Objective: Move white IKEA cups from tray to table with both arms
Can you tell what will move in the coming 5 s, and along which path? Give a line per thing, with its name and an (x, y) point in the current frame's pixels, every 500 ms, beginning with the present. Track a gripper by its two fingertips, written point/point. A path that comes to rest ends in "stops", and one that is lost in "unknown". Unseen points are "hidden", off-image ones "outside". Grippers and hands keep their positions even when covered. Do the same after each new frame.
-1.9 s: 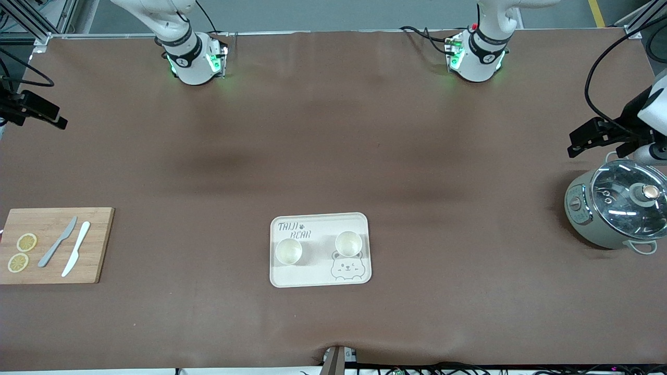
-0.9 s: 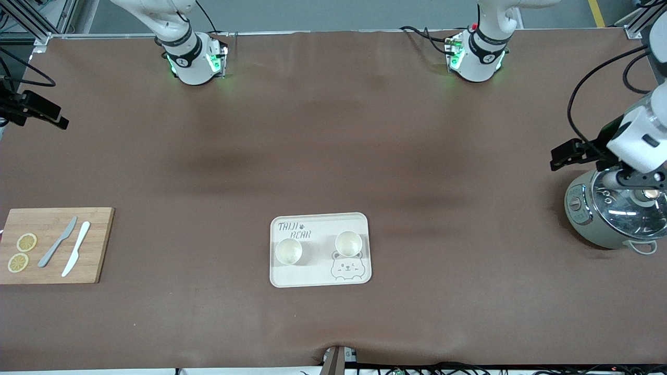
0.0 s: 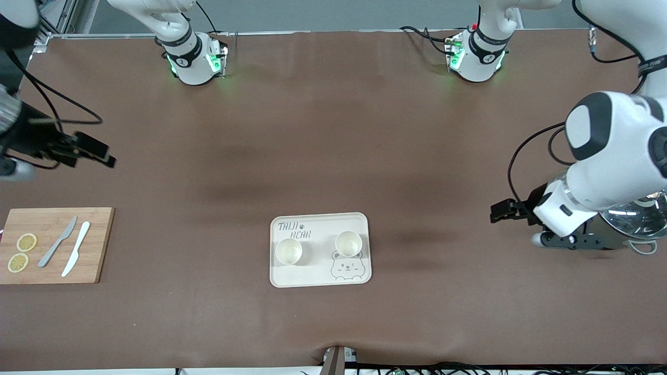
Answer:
white cup: (348, 244) (348, 244) (348, 244) (348, 244) (348, 244) (348, 244) (348, 244) (349, 245) (358, 250) (380, 253) (410, 252)
robot's left gripper: (492, 220)/(527, 222) (453, 236)/(485, 235) (416, 241)/(445, 235) (385, 246)/(413, 239) (360, 248)/(387, 244) (347, 245)/(374, 243) (345, 246)/(371, 244) (353, 248)/(361, 247) (360, 251)/(361, 251) (385, 256)/(386, 256) (416, 250)/(417, 250)
robot's right gripper: (78, 164)/(114, 164) (143, 190)/(177, 193) (207, 210)/(239, 217) (236, 221)/(266, 229) (254, 232)/(282, 239) (258, 238)/(285, 245) (265, 241)/(291, 247) (269, 243)/(295, 249) (272, 244)/(296, 250) (281, 248)/(288, 249) (284, 249)/(285, 249)

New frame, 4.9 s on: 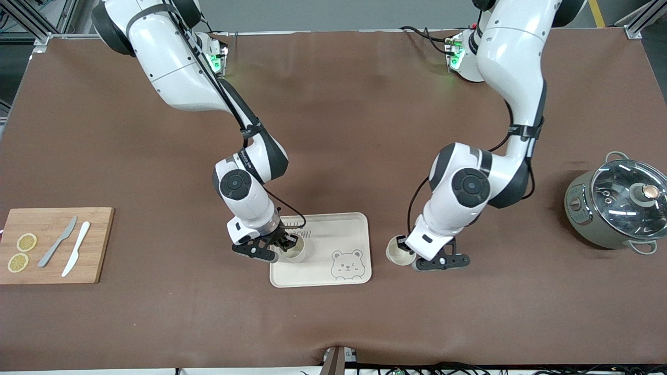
white cup: (292, 248) (290, 248) (263, 252) (207, 255) (176, 252) (153, 255) (161, 261) stops
white cup: (401, 251) (436, 253) (490, 260) (500, 259) stops
robot's left gripper: (411, 251)/(412, 251) (446, 254)/(447, 254) (501, 261)/(502, 261) (510, 259)/(511, 259) (513, 261)/(514, 260) (513, 262)/(517, 262) (505, 264)/(532, 263) (512, 261)/(544, 260) (526, 240)/(560, 239) (543, 211)/(580, 211) (558, 180)/(597, 179)
robot's right gripper: (284, 249)/(285, 249) (284, 251)/(285, 251) (257, 252)/(258, 252) (197, 256)/(198, 256) (165, 257)/(166, 257) (145, 260)/(146, 260) (154, 266)/(155, 265) (153, 268)/(154, 267) (151, 268)/(154, 267) (137, 271)/(160, 263) (125, 257)/(152, 248)

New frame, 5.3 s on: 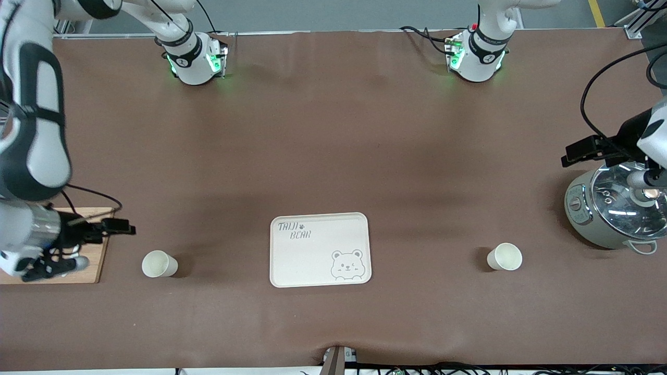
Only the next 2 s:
robot's left gripper: (564, 163)/(604, 163) (570, 145)/(612, 145) (572, 144)/(614, 144) (574, 143)/(616, 143) (574, 147)/(619, 148)
robot's right gripper: (103, 239)/(134, 230) (34, 157)/(75, 150) (12, 122)/(57, 121) (17, 130)/(61, 129) (17, 130)/(61, 129)

